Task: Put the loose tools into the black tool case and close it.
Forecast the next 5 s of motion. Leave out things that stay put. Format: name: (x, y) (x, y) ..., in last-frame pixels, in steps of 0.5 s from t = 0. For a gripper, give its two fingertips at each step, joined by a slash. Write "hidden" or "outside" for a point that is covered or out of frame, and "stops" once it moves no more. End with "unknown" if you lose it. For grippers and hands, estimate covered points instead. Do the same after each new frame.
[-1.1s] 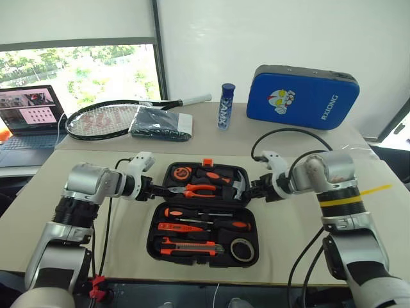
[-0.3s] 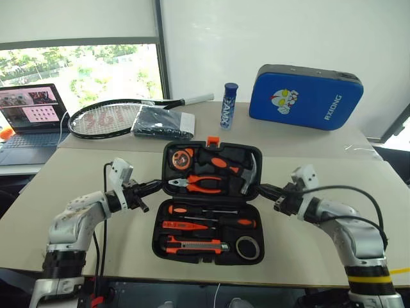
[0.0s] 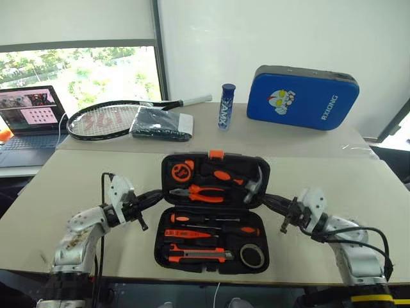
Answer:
black tool case: (213, 213) (206, 218) (201, 227) (196, 248) (195, 249) (202, 236) (209, 214) (209, 214) (209, 214) (209, 213) (205, 212)
left gripper: (164, 191)/(164, 194) (156, 193)/(165, 206) (152, 196)/(163, 225) (143, 212)/(140, 245) (138, 235)/(137, 246) (147, 245)/(147, 248) (175, 243)/(175, 246) (156, 237)/(156, 240) (208, 198)/(208, 200) (213, 196)/(213, 198) (211, 196)/(211, 199)
right gripper: (261, 195)/(261, 199) (261, 197)/(249, 224) (261, 208)/(255, 241) (263, 226)/(266, 258) (258, 252)/(259, 259) (254, 224)/(254, 227) (245, 184)/(245, 187) (270, 198)/(270, 200) (241, 237)/(241, 240) (229, 234)/(229, 237) (221, 232)/(221, 234)

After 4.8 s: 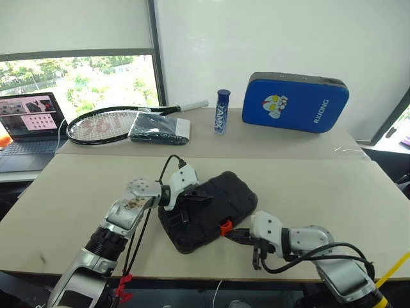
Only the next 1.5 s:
left gripper: (213, 196)/(213, 198) (208, 197)/(208, 199) (198, 198)/(198, 200) (188, 198)/(188, 200)
right gripper: (224, 233)/(224, 235) (217, 230)/(217, 232) (232, 233)/(232, 235) (247, 235)/(247, 237)

